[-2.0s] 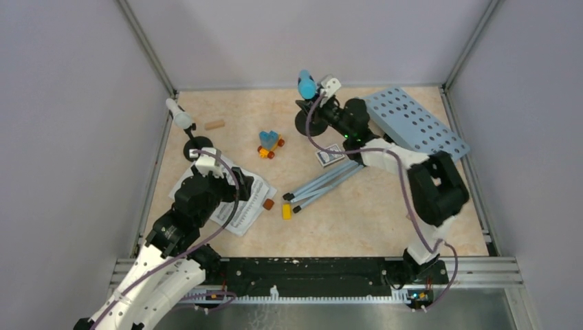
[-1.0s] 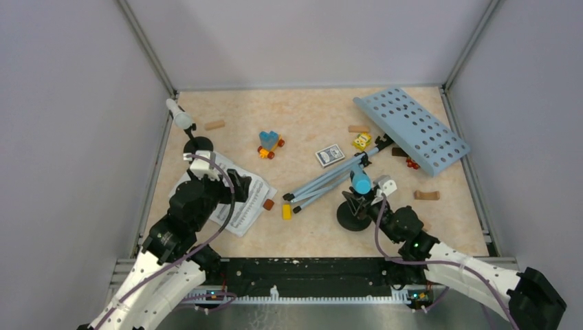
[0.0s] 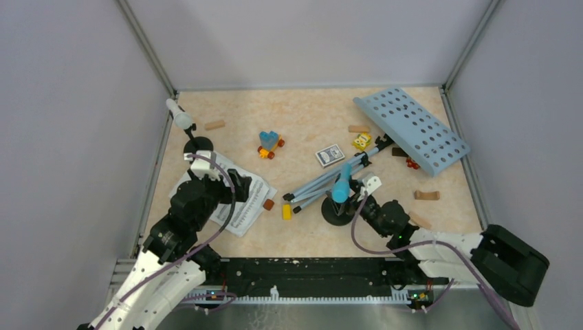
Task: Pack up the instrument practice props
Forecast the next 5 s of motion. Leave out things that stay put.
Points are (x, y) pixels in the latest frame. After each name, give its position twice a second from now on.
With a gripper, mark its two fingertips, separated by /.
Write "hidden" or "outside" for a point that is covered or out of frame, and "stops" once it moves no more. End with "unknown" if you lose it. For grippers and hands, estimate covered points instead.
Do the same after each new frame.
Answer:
black microphone stand: (338, 205) (336, 206) (336, 206) (335, 208) (333, 210) (332, 212) (329, 214) (327, 220) (329, 220) (335, 217) (339, 219)
robot's left gripper: (224, 175)/(250, 176) (232, 175)/(257, 180) (249, 173)/(271, 182) (269, 188)/(287, 197) (278, 194)/(294, 205) (295, 202)/(311, 217) (313, 196)/(328, 219) (329, 190)/(345, 211) (339, 199)/(343, 205) (348, 199)/(352, 204) (352, 202)/(357, 207)
robot's right gripper: (328, 190)/(342, 179) (337, 200)/(353, 188) (338, 203)/(351, 184) (333, 197)/(342, 175) (327, 193)/(329, 181) (325, 194)/(327, 182) (324, 190)/(328, 177) (326, 188)/(331, 177) (328, 187)/(334, 176) (335, 183)/(342, 171) (339, 182)/(345, 170)

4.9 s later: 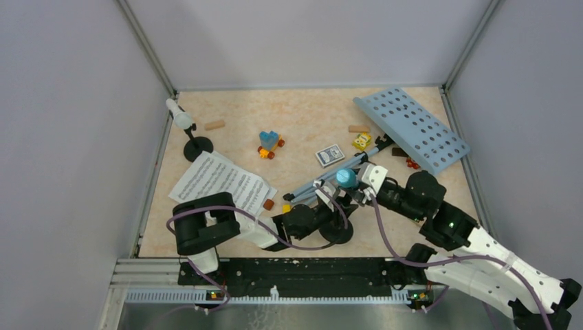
blue toy microphone: (345, 179) (370, 152) (398, 144) (383, 161) (369, 177) (370, 175) (371, 174) (345, 164) (311, 149) (298, 139) (304, 146)
black microphone stand: (339, 219) (341, 219) (338, 217) (329, 153) (321, 100) (321, 104) stops
robot's left gripper: (352, 201)/(357, 206) (353, 204)/(358, 209) (345, 201)/(350, 206) (322, 110)/(328, 113) (325, 86)/(330, 89) (320, 93)/(333, 99) (306, 94)/(326, 104) (257, 122)/(282, 127) (223, 163)/(250, 165) (218, 170)/(245, 171) (216, 172)/(244, 172)
robot's right gripper: (339, 183)/(345, 170) (355, 155)/(364, 140) (384, 141)/(396, 128) (370, 162)/(380, 152) (357, 173)/(366, 165) (351, 177)/(361, 169) (360, 165)/(371, 160) (339, 149)/(350, 147) (291, 129)/(301, 127) (290, 125)/(299, 123) (299, 139)/(308, 137)

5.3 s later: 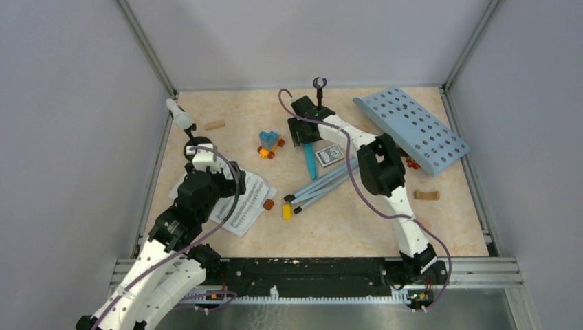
white toy microphone: (179, 114) (179, 114) (179, 114) (179, 114) (180, 113) (181, 110) (183, 106) (185, 97) (211, 95) (267, 143) (304, 184)
black microphone stand: (196, 143) (196, 143) (196, 143) (196, 143) (196, 142) (197, 140) (200, 139) (205, 130) (225, 124) (274, 174) (303, 216)
robot's left gripper: (216, 172)/(244, 171) (214, 177)/(241, 170) (204, 161)/(228, 152) (181, 152)/(202, 139) (180, 141)/(200, 133) (188, 122)/(202, 121) (197, 120)/(208, 121) (200, 109)/(210, 112) (231, 93)/(241, 103) (297, 165)/(300, 181) (330, 208)/(329, 222)
robot's right gripper: (298, 144)/(312, 140) (305, 135)/(322, 130) (316, 156)/(330, 148) (319, 155)/(332, 144) (317, 158)/(329, 147) (318, 160)/(330, 149) (320, 162)/(332, 152) (325, 162)/(335, 152) (329, 164)/(340, 155) (341, 169)/(352, 158) (341, 196)/(348, 166)

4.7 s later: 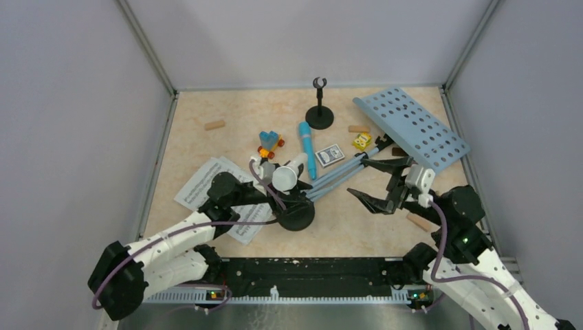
white toy microphone: (289, 173) (319, 194) (332, 198) (336, 197) (336, 197) (336, 199) (336, 201) (339, 200) (342, 198) (380, 175) (329, 119)
black microphone stand: (293, 206) (312, 225) (323, 228) (328, 229) (333, 230) (338, 231) (342, 236) (346, 236) (346, 235) (344, 229) (319, 233)
robot's left gripper: (313, 187)/(313, 203) (337, 213)/(337, 227) (345, 214)/(345, 227) (350, 215)/(350, 228) (352, 217)/(351, 230) (351, 211)/(351, 230) (352, 216)/(352, 223) (355, 213)/(356, 219) (357, 211)/(358, 217) (356, 207)/(357, 213) (332, 213)/(334, 219)
robot's right gripper: (348, 186)/(359, 160) (339, 204)/(343, 174) (335, 211)/(336, 183) (328, 206)/(330, 181) (327, 201)/(328, 187) (328, 205)/(329, 192) (329, 208)/(330, 195) (332, 207)/(333, 193) (334, 205)/(335, 191) (358, 185)/(361, 167) (322, 94)/(332, 87)

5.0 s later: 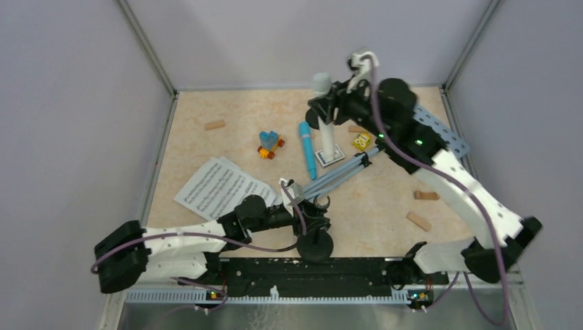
white toy microphone: (324, 114) (299, 154) (289, 160) (286, 157) stops
black microphone stand: (316, 233) (288, 233) (279, 229) (281, 214) (277, 160) (280, 101) (256, 106) (262, 116) stops
robot's left gripper: (327, 212)/(330, 218) (293, 210)/(296, 216) (286, 209)/(290, 216) (287, 190)/(291, 196) (284, 131)/(288, 136) (280, 74)/(286, 77) (254, 82)/(260, 84) (255, 96)/(269, 101) (231, 97)/(255, 98) (211, 142)/(237, 138) (209, 170)/(235, 168)
robot's right gripper: (310, 101)/(320, 96) (280, 135)/(289, 134) (283, 142)/(292, 142) (280, 137)/(296, 136) (316, 144)/(333, 140) (343, 172)/(359, 167) (344, 187)/(359, 181) (345, 190)/(359, 184) (353, 189)/(371, 187) (356, 179)/(372, 184) (390, 171)/(414, 165)

